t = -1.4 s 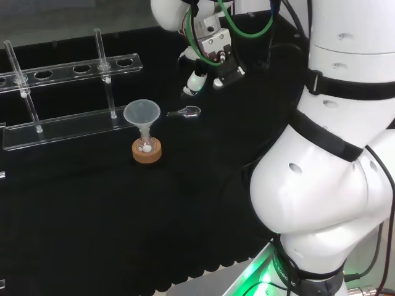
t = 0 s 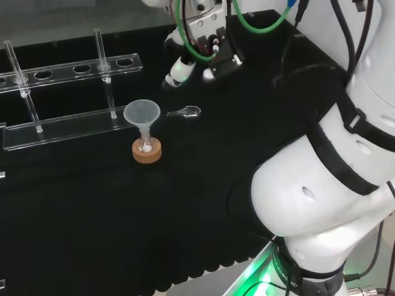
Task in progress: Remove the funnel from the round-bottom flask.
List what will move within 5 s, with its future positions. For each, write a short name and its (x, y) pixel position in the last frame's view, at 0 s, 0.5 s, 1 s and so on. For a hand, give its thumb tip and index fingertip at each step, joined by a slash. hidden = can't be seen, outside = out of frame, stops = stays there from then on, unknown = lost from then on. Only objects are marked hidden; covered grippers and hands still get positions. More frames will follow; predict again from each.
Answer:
robot hand: (165, 87)/(167, 49) (149, 102)/(150, 60) (134, 115)/(135, 71) (127, 122)/(125, 80) (127, 126)/(123, 84) (131, 131)/(124, 90) (134, 135)/(125, 94) (136, 137)/(127, 97) (139, 138)/(130, 101) (143, 136)/(137, 107) (142, 130)/(137, 104)

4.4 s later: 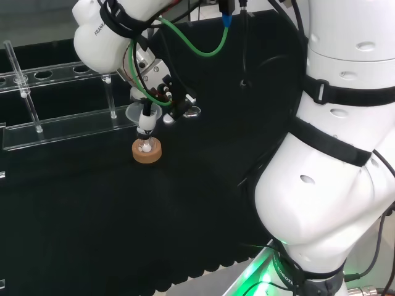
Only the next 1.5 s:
translucent plastic funnel: (144, 116) (144, 112) (141, 103) (137, 94)
robot hand: (143, 137)/(136, 107) (143, 132)/(138, 106) (141, 122)/(134, 97) (138, 113)/(130, 88)

